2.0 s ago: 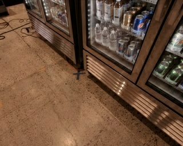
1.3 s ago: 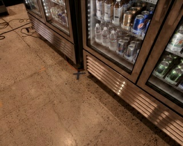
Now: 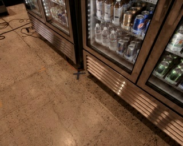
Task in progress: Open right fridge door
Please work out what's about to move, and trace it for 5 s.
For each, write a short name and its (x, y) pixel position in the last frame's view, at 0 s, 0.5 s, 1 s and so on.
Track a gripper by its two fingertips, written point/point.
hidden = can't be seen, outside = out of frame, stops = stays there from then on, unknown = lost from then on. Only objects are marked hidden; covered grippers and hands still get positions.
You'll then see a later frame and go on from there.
robot gripper: outside outside outside (179, 58)/(180, 56) (172, 53)/(173, 51) (159, 44)/(160, 42) (153, 38)/(153, 36) (149, 33)/(149, 31) (148, 30)/(149, 28) (149, 28)/(150, 26) (151, 24)/(151, 22)

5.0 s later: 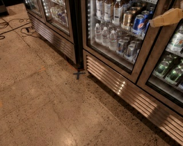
robot gripper: (151, 24)/(151, 22) (151, 22)/(152, 19) (154, 21)/(154, 19) (162, 19)/(163, 17) (162, 18)/(162, 15) (157, 16)/(157, 14) (152, 15)/(152, 13) (155, 16)/(155, 13) (161, 15)/(161, 13) (163, 14)/(163, 12) (162, 14)/(162, 11)

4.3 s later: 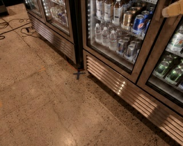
robot gripper: (163, 14)/(163, 12) (162, 14)/(162, 11) (161, 13)/(162, 11) (160, 14)/(160, 11) (158, 15)/(158, 13) (156, 16)/(156, 14) (155, 17)/(155, 14) (157, 15)/(157, 13) (162, 13)/(162, 10) (167, 10)/(168, 8) (169, 9)/(169, 7)

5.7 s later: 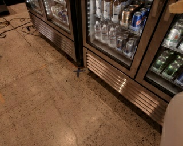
robot gripper: (169, 10)/(169, 7) (168, 10)/(168, 8) (158, 13)/(158, 11) (149, 14)/(150, 12) (150, 13)/(151, 10) (156, 10)/(156, 8) (157, 10)/(157, 8) (156, 10)/(157, 8) (154, 11)/(154, 9) (153, 13)/(153, 10) (152, 13)/(153, 11)

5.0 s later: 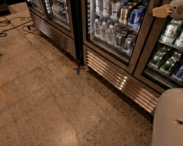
robot gripper: (152, 13)/(153, 11) (153, 13)/(153, 11) (153, 13)/(153, 11) (153, 13)/(153, 11) (153, 13)/(153, 11) (152, 12)/(153, 10) (152, 12)/(152, 9) (153, 11)/(153, 8) (153, 9)/(153, 7) (152, 9)/(152, 7) (150, 9)/(151, 7)

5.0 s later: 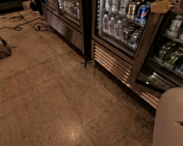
steel-framed glass fridge door: (161, 54) (162, 53) (156, 50) (150, 47) (151, 47) (151, 47) (151, 48) (152, 50) (152, 51) (153, 52) (154, 53)

